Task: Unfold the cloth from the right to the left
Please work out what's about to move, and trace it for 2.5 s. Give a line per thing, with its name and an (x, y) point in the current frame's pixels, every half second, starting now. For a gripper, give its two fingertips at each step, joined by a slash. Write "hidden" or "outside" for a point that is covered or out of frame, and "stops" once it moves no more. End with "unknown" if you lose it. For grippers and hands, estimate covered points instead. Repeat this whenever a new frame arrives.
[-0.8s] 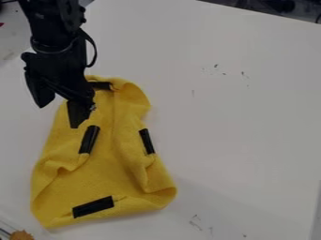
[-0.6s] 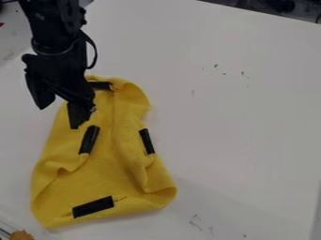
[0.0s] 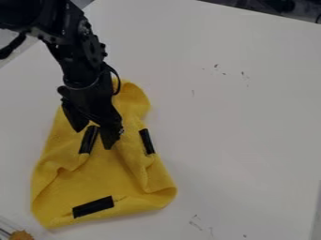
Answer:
yellow cloth: (100, 157) (100, 157) (100, 157) (94, 151) (82, 149) (73, 155)
black robot gripper: (81, 129)/(108, 148) (80, 140)/(100, 153) (82, 145)/(88, 147) (43, 111)/(50, 113) (0, 130)/(6, 132) outside

